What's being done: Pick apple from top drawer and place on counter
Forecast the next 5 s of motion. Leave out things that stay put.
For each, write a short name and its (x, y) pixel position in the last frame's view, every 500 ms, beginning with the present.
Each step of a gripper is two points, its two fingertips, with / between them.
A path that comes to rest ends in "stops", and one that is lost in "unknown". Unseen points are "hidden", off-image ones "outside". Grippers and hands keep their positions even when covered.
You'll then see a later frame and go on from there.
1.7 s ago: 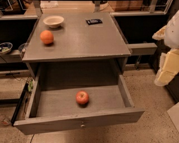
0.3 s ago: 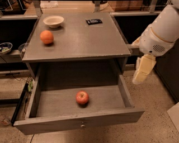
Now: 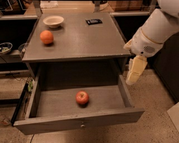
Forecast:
robot gripper: (129, 83)/(124, 47) (127, 83)/(122, 48) (122, 84)/(117, 52) (116, 86)/(112, 55) (112, 90)/(107, 58) (105, 87)/(102, 57) (103, 87)/(100, 58) (102, 90)/(99, 60) (100, 92)/(99, 63) (97, 95)/(97, 64) (95, 96)/(96, 64)

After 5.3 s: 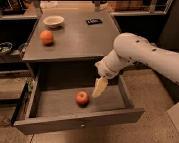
robot gripper: (95, 96)/(95, 65) (89, 99)/(90, 68) (87, 99)/(87, 69) (81, 101)/(83, 71) (80, 104)/(82, 75) (79, 105)/(81, 76) (77, 106)/(80, 78) (79, 109)/(83, 82) (78, 109)/(81, 82) (77, 108)/(80, 82) (77, 106)/(78, 86)

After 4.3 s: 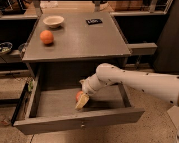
red apple: (82, 97) (82, 97) (82, 97) (82, 97) (83, 97) (84, 94) (86, 88) (89, 82) (95, 73) (95, 69) (96, 65)
robot gripper: (77, 109)/(80, 81) (77, 106)/(79, 85) (76, 104)/(78, 88) (76, 103)/(77, 91) (77, 102)/(77, 90) (77, 99)/(78, 87) (79, 94)/(80, 82) (81, 87)/(83, 75) (87, 78)/(88, 66) (87, 74)/(88, 62) (88, 71)/(89, 58)

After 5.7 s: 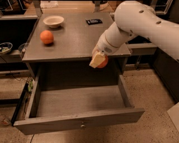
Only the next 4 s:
red apple: (100, 60) (99, 58) (95, 50) (95, 49) (95, 47) (94, 46) stops
robot gripper: (91, 66)/(93, 53) (90, 64)/(92, 51) (87, 54)/(88, 43) (87, 53)/(88, 42) (87, 51)/(88, 40) (87, 50)/(88, 39) stops

